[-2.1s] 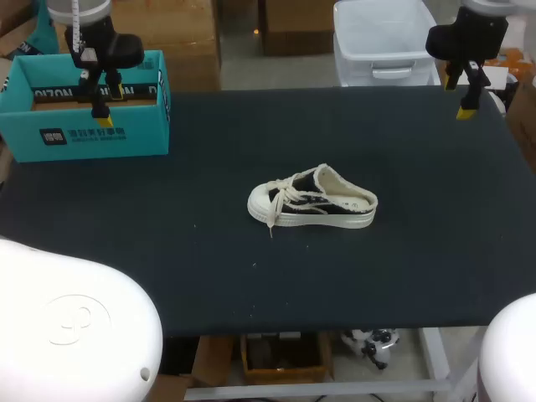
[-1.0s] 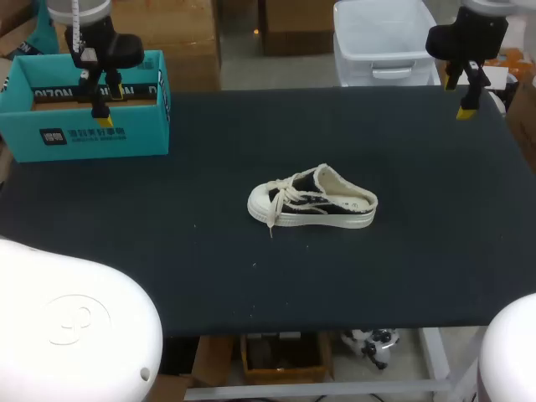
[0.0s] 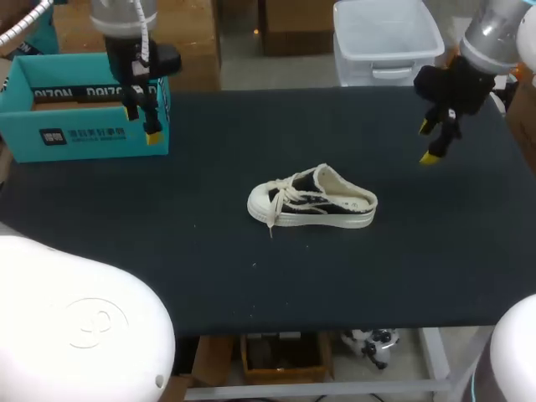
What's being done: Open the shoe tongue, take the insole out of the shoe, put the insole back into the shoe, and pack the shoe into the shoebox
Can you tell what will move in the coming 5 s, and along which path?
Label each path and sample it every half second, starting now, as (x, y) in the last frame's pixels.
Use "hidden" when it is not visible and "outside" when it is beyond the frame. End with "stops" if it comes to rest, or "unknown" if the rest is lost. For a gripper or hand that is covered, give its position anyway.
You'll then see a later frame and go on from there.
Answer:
robot's left gripper: (144, 124) (150, 135) (166, 142) (192, 155) (204, 160) (213, 164) (220, 168) (219, 169) (218, 170) (223, 170) (261, 162)
robot's right gripper: (428, 143) (416, 161) (408, 172) (390, 188) (378, 200) (369, 206) (367, 207) (363, 209) (360, 207) stops

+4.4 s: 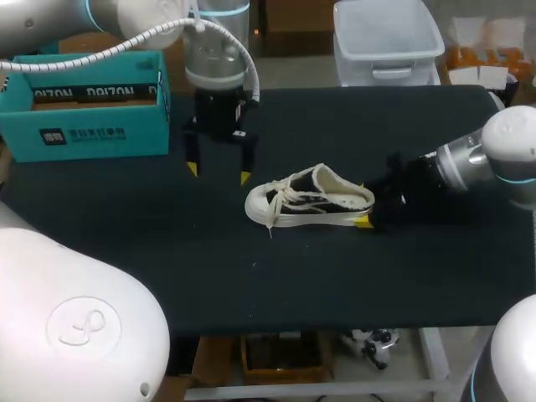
robot's left gripper: (220, 171) (252, 161) (286, 165) (300, 172) (305, 177) (305, 177) (285, 173) (263, 181) (261, 176) (273, 159) (295, 145)

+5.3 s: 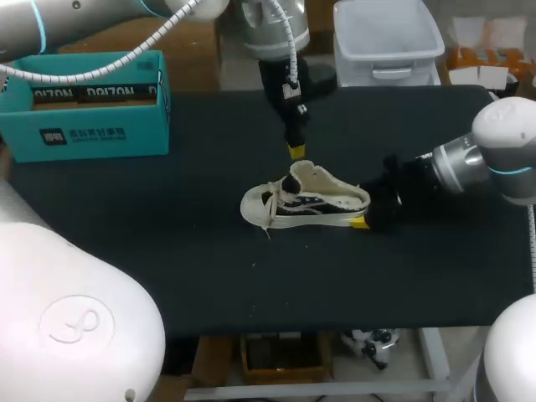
robot's left gripper: (298, 149) (310, 153) (312, 170) (314, 185) (314, 196) (312, 203) (312, 210) (314, 212) (315, 212) (315, 211) (314, 207)

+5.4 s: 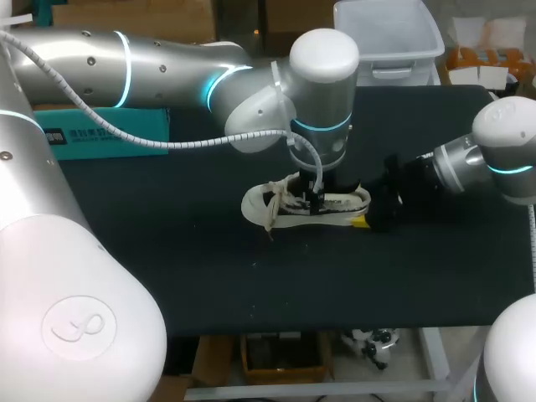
blue and white insole: (309, 205) (309, 203) (310, 200) (316, 194) (326, 186) (337, 188) (337, 188) (337, 188) (337, 188) (338, 186) (342, 176)
robot's left gripper: (315, 204) (317, 201) (317, 195) (324, 180) (329, 170) (334, 166) (331, 179) (337, 192) (343, 187) (345, 183) (345, 167)

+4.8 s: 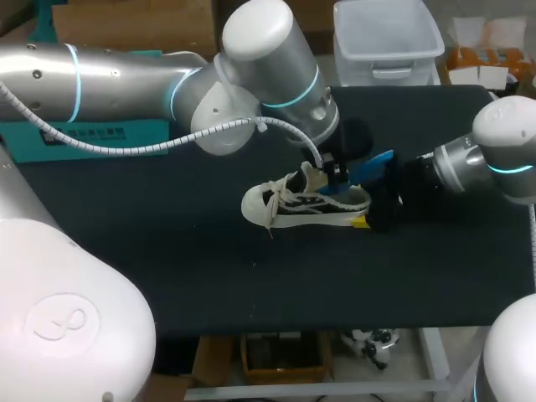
blue and white insole: (339, 183) (346, 165) (344, 141) (312, 124) (260, 130) (226, 141) (202, 150) (193, 154) (192, 155) (203, 146) (218, 131)
robot's left gripper: (345, 176) (345, 152) (337, 132) (307, 116) (248, 122) (206, 135) (193, 143) (185, 147) (184, 148) (193, 141) (207, 124)
robot's right gripper: (356, 208) (356, 208) (368, 208) (383, 181) (360, 160) (335, 161) (323, 169) (318, 174) (320, 175) stops

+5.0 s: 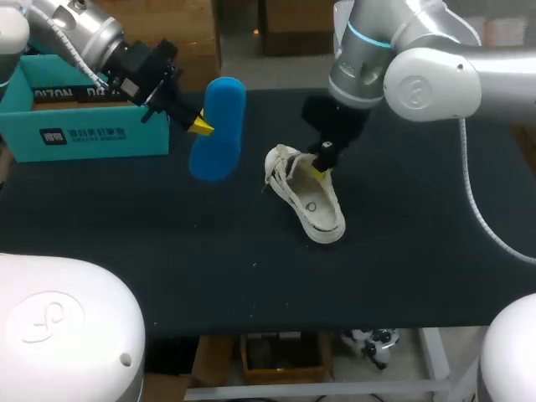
black and white canvas shoe: (305, 193) (291, 200) (281, 213) stops
blue and white insole: (218, 131) (222, 121) (215, 126) (221, 132) (225, 146) (232, 165) (235, 169) (241, 185) (252, 195) (253, 187) (242, 173)
robot's left gripper: (207, 124) (211, 113) (204, 120) (210, 123) (211, 140) (220, 158) (228, 166) (229, 186) (240, 193) (244, 182) (227, 171)
robot's right gripper: (323, 173) (309, 183) (300, 199) (305, 202) (328, 204) (344, 191) (343, 194) (345, 199) (343, 197) (333, 205) (326, 219)

